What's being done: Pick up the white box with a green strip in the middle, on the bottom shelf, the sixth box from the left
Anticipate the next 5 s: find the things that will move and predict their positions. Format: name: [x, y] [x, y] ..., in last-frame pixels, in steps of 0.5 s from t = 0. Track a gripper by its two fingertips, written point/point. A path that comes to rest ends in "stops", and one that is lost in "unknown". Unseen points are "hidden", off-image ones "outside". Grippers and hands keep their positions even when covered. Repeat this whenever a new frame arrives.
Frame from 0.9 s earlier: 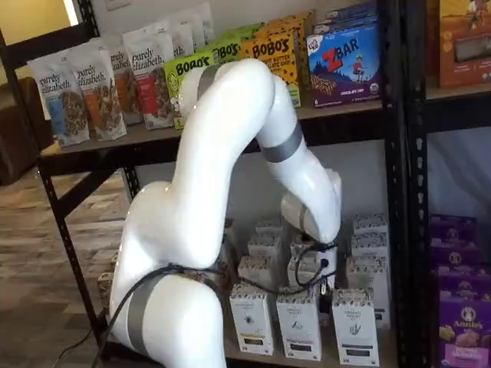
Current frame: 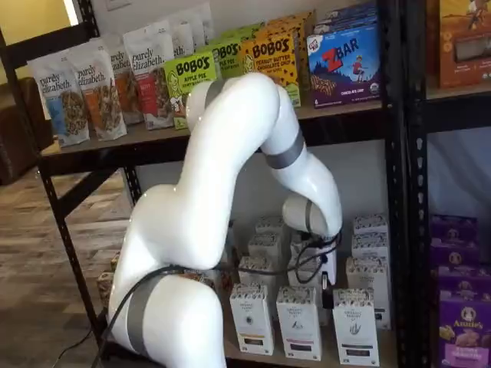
white box with green strip: [355, 327] [355, 327] [355, 327] [355, 328] [355, 329] [355, 331] [353, 331] [344, 329] [335, 327] [323, 330] [306, 317]
gripper: [328, 304]/[329, 278] [338, 309]/[339, 284] [341, 317]/[342, 293] [342, 321]/[343, 297] [344, 320]/[345, 301] [344, 321]/[345, 302] [344, 321]/[344, 307] [339, 319]/[340, 306] [324, 315]/[325, 301] [309, 317]/[311, 302] [293, 307]/[295, 291]

